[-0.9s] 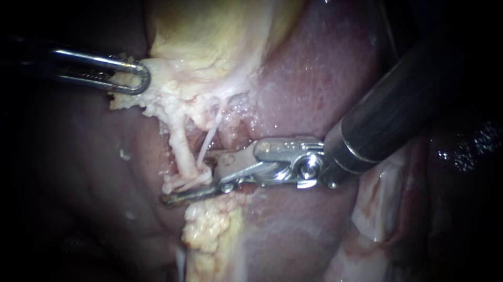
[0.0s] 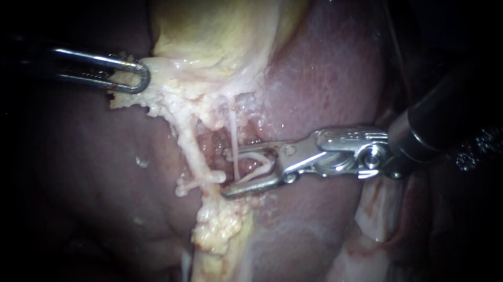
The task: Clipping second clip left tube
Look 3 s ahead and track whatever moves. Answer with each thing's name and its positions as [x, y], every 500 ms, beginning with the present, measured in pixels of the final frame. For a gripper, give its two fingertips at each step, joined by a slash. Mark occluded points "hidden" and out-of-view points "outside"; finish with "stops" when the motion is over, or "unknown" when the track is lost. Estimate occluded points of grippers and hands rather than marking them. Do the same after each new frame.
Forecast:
white open surgical clip: [251, 167] [274, 162] [262, 168] [252, 165] [236, 174] [214, 189] [193, 205]
thick white tube: [193, 155] [193, 155] [193, 155] [193, 155] [191, 158] [187, 163] [183, 167]
white closed surgical clip: [200, 183] [200, 183] [200, 183] [200, 183] [197, 188] [192, 195] [188, 203]
right gripper: [225, 154]/[222, 193] [246, 146]/[245, 187] [233, 151]/[233, 193] [225, 150]/[223, 191] [208, 159]/[206, 200] [186, 174]/[184, 216] [163, 189]/[162, 232]

